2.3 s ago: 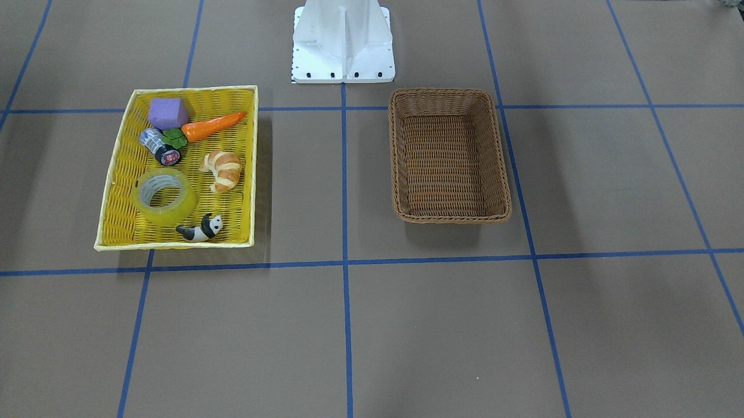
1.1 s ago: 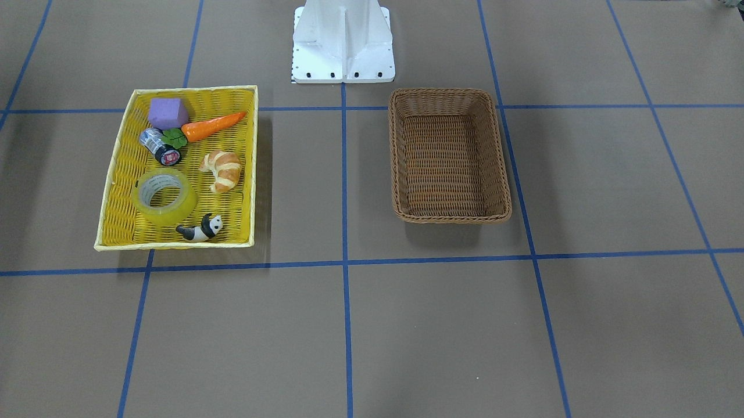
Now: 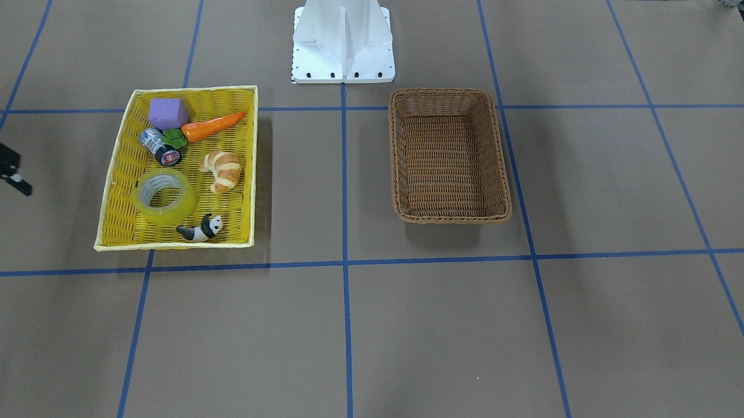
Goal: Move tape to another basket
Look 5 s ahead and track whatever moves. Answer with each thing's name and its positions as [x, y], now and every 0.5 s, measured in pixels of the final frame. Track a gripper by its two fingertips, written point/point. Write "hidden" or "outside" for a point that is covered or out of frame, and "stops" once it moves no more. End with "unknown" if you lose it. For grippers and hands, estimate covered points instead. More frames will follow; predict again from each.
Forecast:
yellow tape roll: [165, 196] [165, 196] [162, 197] [157, 198] [152, 200] [152, 217] [152, 235] [255, 219] [335, 203] [359, 186] [383, 169]
robot's left gripper: outside outside outside outside outside outside [735, 215]/[689, 191] [608, 208]/[574, 174] [511, 184]/[483, 139] [440, 173]/[414, 127] [426, 176]/[400, 132]
robot's right gripper: [79, 199]/[27, 224] [150, 196]/[106, 217] [164, 194]/[125, 214] [159, 203]/[141, 214] [133, 214]/[122, 219] [92, 229]/[80, 235] [171, 251]/[158, 256] [290, 230]/[278, 235] [345, 203]/[335, 210] [367, 187]/[357, 194] [376, 178]/[367, 185]

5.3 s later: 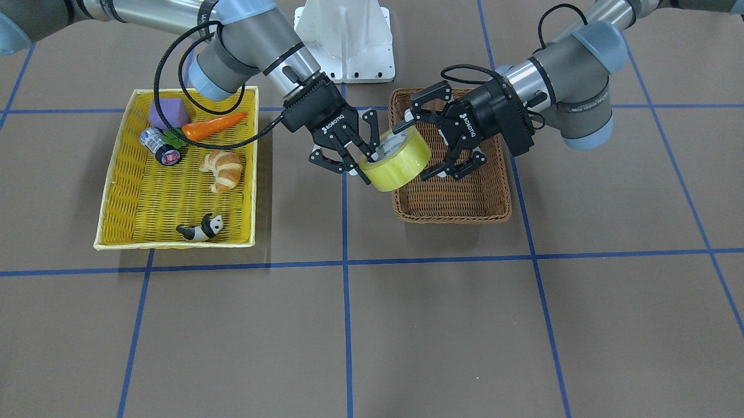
yellow tape roll: [396, 159] [393, 159] [394, 160] [408, 155] [428, 147] [447, 139] [447, 142] [445, 147] [442, 152] [448, 157] [454, 162]
robot's left gripper: [421, 175]/[395, 133] [401, 167]/[385, 141] [402, 168]/[387, 144] [412, 165]/[398, 141] [431, 161]/[420, 142] [457, 153]/[452, 141] [463, 155]/[458, 144] [454, 158]/[448, 149] [450, 164]/[442, 153] [457, 163]/[444, 142] [485, 173]/[468, 143]
robot's right gripper: [382, 174]/[372, 181] [384, 167]/[368, 179] [367, 130]/[329, 161] [296, 168]/[255, 193] [134, 221]/[74, 241] outside outside outside stops

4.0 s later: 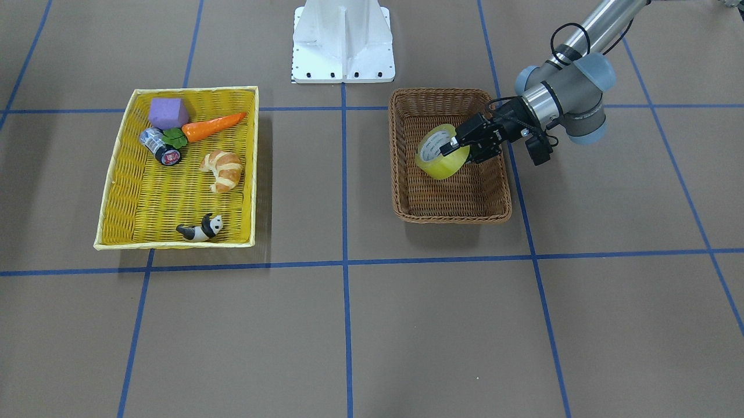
yellow tape roll: [442, 152] [448, 157] [454, 162] stops
robot's left gripper: [450, 164]/[442, 153] [457, 163]/[444, 142] [485, 173]/[468, 143] [543, 199]/[518, 170] [657, 225]/[612, 204] outside/[725, 193] outside outside outside stops

